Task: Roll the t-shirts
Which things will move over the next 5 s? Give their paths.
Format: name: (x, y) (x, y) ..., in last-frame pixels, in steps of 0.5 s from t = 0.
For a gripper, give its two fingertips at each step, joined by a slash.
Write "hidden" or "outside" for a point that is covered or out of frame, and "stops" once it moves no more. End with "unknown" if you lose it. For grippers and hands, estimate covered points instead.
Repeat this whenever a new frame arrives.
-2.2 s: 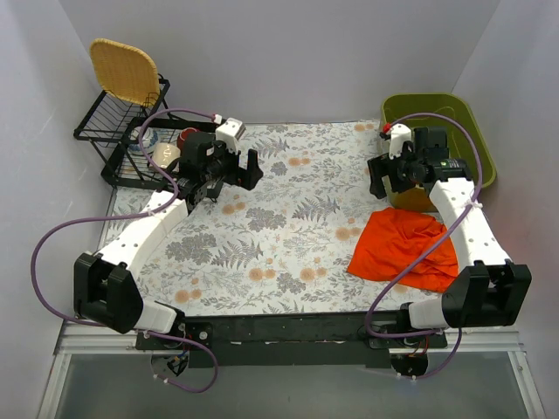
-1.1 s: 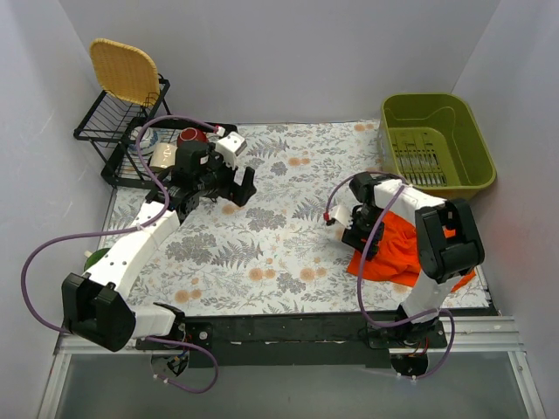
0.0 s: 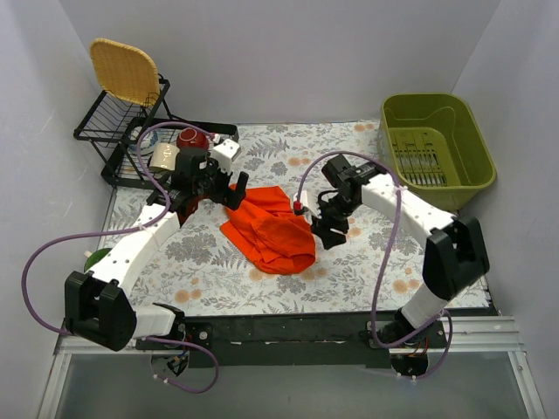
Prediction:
orange t-shirt: (269, 230) (269, 230) (269, 230) (273, 228) (293, 219) (305, 222) (306, 222) (306, 222) (307, 222) (313, 217) (296, 211)
robot's left gripper: (220, 179)/(246, 194) (226, 180)/(251, 190) (224, 192)/(249, 201) (220, 192)/(245, 201) (220, 188)/(244, 201) (221, 197)/(245, 210) (219, 204)/(243, 216) (219, 205)/(244, 216) (226, 208)/(250, 216) (237, 210)/(250, 215) (235, 186)/(237, 187)
robot's right gripper: (324, 248)/(322, 232) (295, 257)/(290, 245) (295, 257)/(290, 245) (298, 249)/(297, 247) (352, 193)/(352, 193) (319, 212)/(322, 199) (295, 245)/(290, 231) (307, 233)/(302, 222) (315, 213)/(315, 213) (348, 180)/(348, 180) (352, 167)/(352, 167)

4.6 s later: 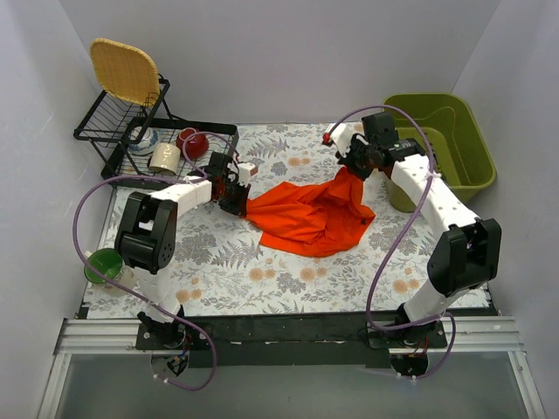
orange t-shirt: (314, 216) (289, 209) (281, 217) (276, 223) (275, 223) (275, 223) (275, 223) (274, 223) (282, 221) (284, 219) (291, 208)
robot's left gripper: (244, 213)/(246, 214) (216, 169)/(218, 170) (215, 174)/(232, 179) (221, 154)/(239, 159) (218, 161)/(237, 167) (215, 167)/(235, 173) (212, 169)/(232, 176) (212, 171)/(232, 178) (208, 178)/(230, 185) (211, 188)/(228, 191) (215, 181)/(217, 181)
robot's right gripper: (350, 170)/(350, 170) (353, 177)/(353, 177) (352, 230)/(354, 225) (364, 237)/(360, 222) (371, 255)/(361, 242) (371, 264)/(361, 252) (368, 265)/(360, 257) (361, 257)/(361, 257) (358, 198)/(358, 198) (369, 190)/(369, 190) (378, 167)/(378, 167)

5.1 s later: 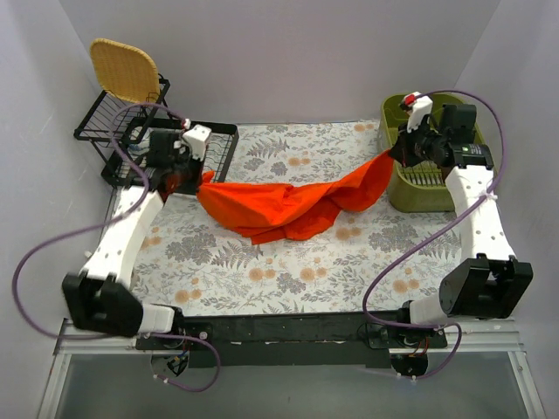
orange t-shirt: (294, 203) (292, 205) (290, 208) (285, 213) (288, 209) (293, 212) (295, 222) (297, 233) stops
robot's left gripper: (201, 181)/(203, 181) (177, 244)/(192, 258) (219, 207)/(229, 219) (255, 247)/(261, 265) (247, 262)/(248, 264) (226, 217)/(228, 219) (225, 178)/(227, 180) (225, 179)/(238, 188) (244, 268)/(246, 286) (244, 279)/(244, 292) (243, 280)/(244, 295)
robot's right gripper: (389, 152)/(389, 152) (388, 179)/(388, 179) (363, 107)/(363, 107) (342, 116)/(342, 116) (343, 121)/(343, 121) (379, 193)/(379, 193) (378, 147)/(378, 147) (361, 157)/(361, 157) (358, 162)/(358, 162) stops

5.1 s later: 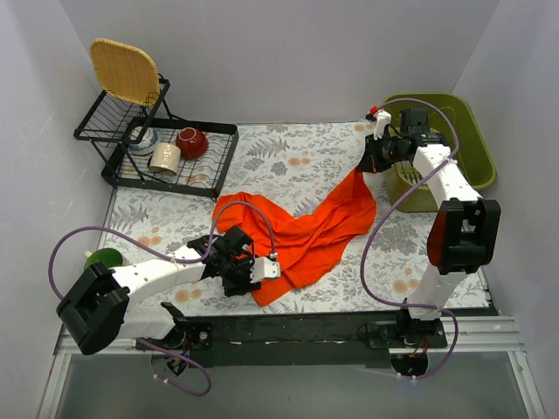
orange t-shirt: (297, 235) (297, 236) (306, 219) (294, 167) (294, 172) (306, 224) (293, 263) (293, 263) (287, 249) (285, 240) (285, 245)
robot's left gripper: (244, 281)/(245, 294) (244, 280)/(244, 282) (210, 174)/(212, 176) (166, 96)/(169, 97) (128, 100)/(132, 101) (90, 99)/(94, 100) (194, 166)/(197, 167) (210, 182)/(212, 183) (205, 163)/(206, 164) (202, 160)/(204, 161) (195, 167)/(196, 169)
robot's right gripper: (358, 168)/(358, 168) (362, 170)/(362, 170) (380, 120)/(380, 120) (431, 75)/(431, 75) (460, 99)/(460, 99) (500, 110)/(500, 110) (385, 148)/(385, 148) (363, 161)/(363, 161) (354, 142)/(354, 142) (354, 139)/(354, 139) (366, 166)/(366, 166)

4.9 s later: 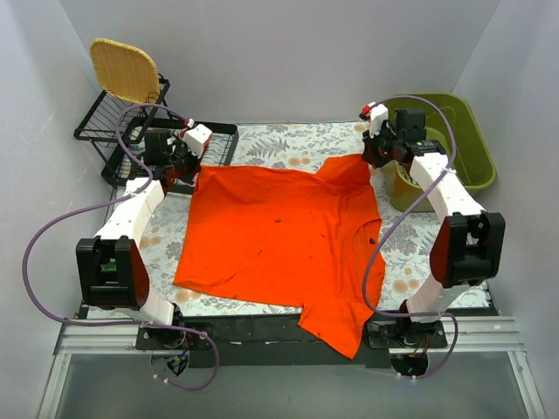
orange t-shirt: (285, 243) (286, 251) (287, 263) (287, 266) (287, 266) (286, 266) (284, 267) (283, 268) (283, 268) (283, 268) (282, 263)
robot's left gripper: (199, 167)/(200, 168) (191, 170)/(192, 172) (194, 198)/(194, 200) (190, 225)/(190, 227) (186, 222)/(186, 224) (184, 199)/(184, 201) (175, 235)/(174, 237) (170, 217)/(168, 235) (195, 202)/(196, 204) (197, 211)/(199, 211) (189, 213)/(190, 214)
robot's right gripper: (364, 157)/(364, 157) (370, 188)/(370, 188) (372, 215)/(372, 215) (371, 246)/(371, 246) (362, 262)/(362, 262) (359, 260)/(359, 260) (358, 262)/(358, 262) (365, 241)/(365, 229) (355, 216)/(359, 208) (360, 218)/(363, 213) (359, 216)/(362, 212)

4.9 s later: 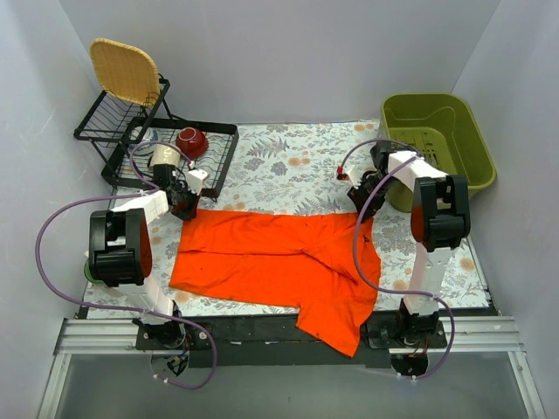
orange t-shirt: (282, 267) (280, 247) (280, 247) (280, 247) (280, 247) (280, 247) (280, 247) (280, 247) (280, 247) (278, 244) (277, 238)
robot's left gripper: (193, 215)/(195, 216) (170, 213)/(172, 213) (190, 193)/(196, 195) (200, 219)/(206, 221) (198, 224)/(204, 227) (196, 225)/(203, 228) (195, 220)/(203, 223) (196, 218)/(204, 221) (192, 226)/(195, 227) (188, 218)/(191, 219) (186, 211)/(190, 212)
robot's right gripper: (360, 221)/(363, 216) (354, 192)/(357, 187) (351, 196)/(355, 189) (329, 222)/(333, 213) (316, 225)/(319, 215) (310, 225)/(312, 218) (304, 241)/(305, 236) (295, 253)/(295, 242) (341, 199)/(345, 193) (354, 194)/(358, 190) (351, 181)/(355, 177)

